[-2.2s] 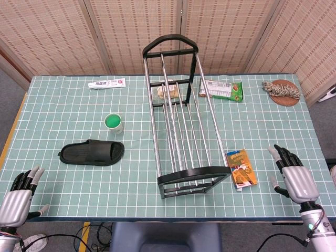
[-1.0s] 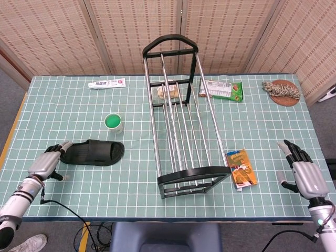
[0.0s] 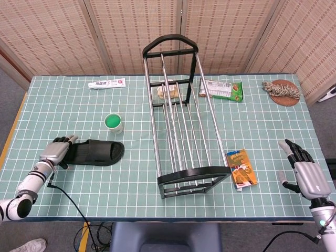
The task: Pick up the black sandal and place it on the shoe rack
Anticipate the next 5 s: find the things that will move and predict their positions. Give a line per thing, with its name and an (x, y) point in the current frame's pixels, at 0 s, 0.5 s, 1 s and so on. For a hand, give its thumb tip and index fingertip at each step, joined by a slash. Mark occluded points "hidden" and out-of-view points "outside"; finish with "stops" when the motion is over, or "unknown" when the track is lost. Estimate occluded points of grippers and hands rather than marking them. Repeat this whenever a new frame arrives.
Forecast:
black sandal: (92, 153) (92, 153) (92, 153) (93, 152) (94, 152) (93, 151) (90, 149) (89, 147) (83, 144) (77, 137) (76, 131)
left hand: (72, 168)/(77, 137) (71, 166)/(78, 137) (72, 166)/(79, 139) (73, 165)/(79, 140) (72, 163)/(78, 140) (71, 163)/(76, 140) (70, 163)/(73, 139) (70, 162)/(72, 138) (64, 160)/(66, 136) (56, 154)/(59, 129) (54, 148)/(57, 121)

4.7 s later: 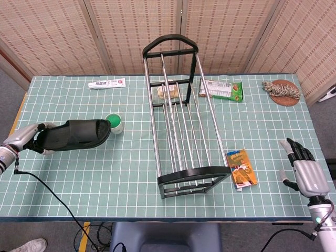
black sandal: (75, 135) (78, 128) (82, 124) (96, 126) (110, 127) (125, 127) (132, 127) (140, 127) (146, 127) (152, 128) (159, 129)
left hand: (53, 152)/(56, 127) (55, 145)/(58, 118) (60, 141)/(63, 114) (72, 141)/(77, 114) (86, 140)/(92, 114) (99, 139)/(106, 113) (106, 139)/(113, 112) (114, 140)/(119, 114) (121, 141)/(125, 114) (126, 141)/(130, 114) (133, 142)/(137, 114)
right hand: (281, 169)/(280, 141) (284, 169)/(285, 140) (285, 168)/(285, 139) (285, 169)/(285, 139) (285, 169)/(286, 139) (285, 169)/(286, 139) (285, 170)/(285, 140) (283, 172)/(282, 141) (281, 174)/(280, 143) stops

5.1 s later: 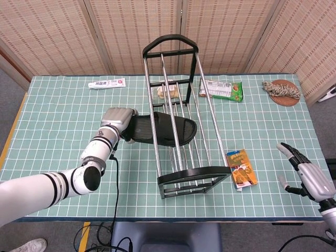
black sandal: (160, 129) (166, 131) (168, 131) (165, 130) stops
left hand: (134, 142)/(138, 114) (140, 144)/(144, 116) (141, 143)/(146, 114) (139, 142)/(145, 112) (139, 143)/(146, 110) (141, 143)/(149, 106) (123, 140)/(127, 102) (94, 144)/(96, 107) (78, 151)/(79, 116) (75, 153)/(77, 121) (80, 153)/(83, 123)
right hand: (280, 176)/(277, 145) (280, 176)/(278, 145) (281, 176)/(279, 145) (282, 175)/(279, 145) (284, 174)/(282, 143) (285, 174)/(284, 143) (286, 173)/(286, 142) (287, 173)/(289, 141) (284, 175)/(285, 142) (282, 175)/(282, 143) (281, 174)/(281, 142)

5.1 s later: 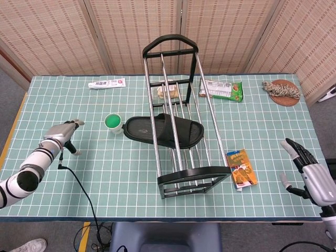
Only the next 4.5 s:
black sandal: (164, 131) (164, 131) (164, 131) (164, 131) (164, 131) (169, 131) (174, 132) stops
left hand: (81, 153)/(84, 123) (88, 151)/(93, 121) (97, 152)/(102, 121) (106, 153)/(112, 122) (114, 154)/(122, 124) (121, 154)/(129, 124) (122, 154)/(130, 123) (105, 153)/(110, 120) (83, 159)/(87, 124) (47, 193)/(44, 157)
right hand: (281, 174)/(281, 142) (282, 175)/(282, 142) (284, 176)/(283, 143) (285, 176)/(285, 143) (286, 176)/(286, 143) (287, 177)/(287, 143) (288, 177)/(288, 144) (285, 177)/(284, 145) (278, 177)/(276, 146) (275, 176)/(272, 146)

